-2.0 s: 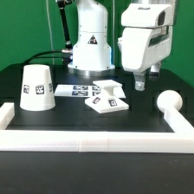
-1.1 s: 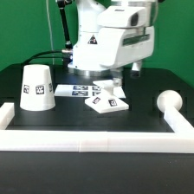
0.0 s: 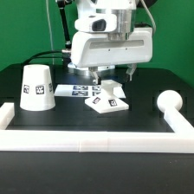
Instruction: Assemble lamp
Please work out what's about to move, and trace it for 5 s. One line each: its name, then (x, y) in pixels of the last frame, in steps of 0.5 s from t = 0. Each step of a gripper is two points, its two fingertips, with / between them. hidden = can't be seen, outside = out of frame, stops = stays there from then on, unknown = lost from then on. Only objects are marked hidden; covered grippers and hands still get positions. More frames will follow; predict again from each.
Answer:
white lamp base: (107, 99) (107, 99) (107, 99) (107, 99) (108, 99) (113, 105) (123, 115) (127, 118) (138, 120) (152, 123) (158, 126)
gripper: (99, 84)/(124, 81) (97, 86)/(121, 82) (97, 90)/(120, 86) (100, 91)/(117, 88) (100, 91)/(117, 88) (105, 96)/(123, 93) (115, 105)/(134, 102) (120, 110)/(140, 106) (126, 109)/(151, 107) (138, 113)/(165, 111) (147, 118)/(175, 115)

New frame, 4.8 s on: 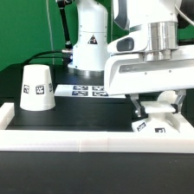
gripper: (146, 116)/(173, 114) (148, 118)/(175, 115) (141, 108)/(176, 105) (136, 88)/(170, 85) (139, 88)/(172, 85) (150, 89)/(182, 87) (150, 91)/(181, 89) (149, 90)/(180, 89) (149, 87)/(180, 86) (150, 88)/(181, 88) (153, 90)/(183, 90)

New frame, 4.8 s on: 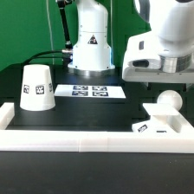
white lamp bulb: (169, 101) (169, 101) (169, 101) (168, 101) (167, 101) (165, 96) (156, 71) (157, 72) (157, 71) (156, 70) (156, 68)
gripper: (151, 89)/(181, 89) (154, 91)/(184, 92) (157, 98)/(186, 99) (155, 102)/(184, 104) (155, 105)/(181, 106) (153, 103)/(177, 104) (143, 77)/(168, 76) (144, 78)/(171, 76) (142, 73)/(170, 68) (140, 75)/(169, 72) (140, 63)/(169, 61)

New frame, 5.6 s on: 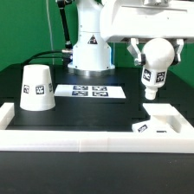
white lamp base: (159, 127) (159, 127) (158, 127) (157, 127) (156, 126) (155, 126) stops
white lamp bulb: (156, 66) (158, 70) (160, 74) (162, 78) (161, 80) (159, 82) (157, 84) (156, 83) (156, 83) (157, 84) (157, 84)
gripper: (144, 64)/(171, 64) (147, 68)/(174, 68) (152, 71)/(179, 71) (150, 77)/(177, 77) (146, 82)/(173, 83) (145, 82)/(173, 83) (144, 77)/(176, 78) (143, 66)/(176, 68) (143, 73)/(175, 72) (145, 79)/(176, 74) (143, 81)/(174, 76)

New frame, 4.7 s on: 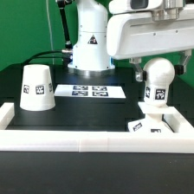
white lamp base: (154, 125) (154, 125) (155, 125) (158, 124) stops
white lamp bulb: (158, 84) (157, 84) (158, 84) (162, 84) stops
gripper: (144, 80)/(175, 75) (146, 80)/(172, 76) (144, 80)/(172, 76) (148, 79)/(179, 77) (151, 78)/(179, 79) (154, 77)/(176, 79) (149, 78)/(182, 78) (146, 80)/(183, 77) (150, 79)/(181, 76) (152, 81)/(175, 76) (161, 81)/(165, 75)

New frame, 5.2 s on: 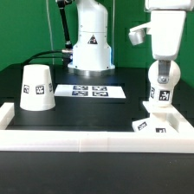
gripper: (164, 82)/(163, 76) (169, 83)/(158, 76) (166, 82)/(159, 77) (159, 82)/(163, 78) (153, 82)/(169, 79) (150, 81)/(174, 80) (146, 79)/(177, 80) (146, 79)/(176, 81) (149, 78)/(173, 82) (147, 78)/(176, 82) (145, 79)/(181, 80)

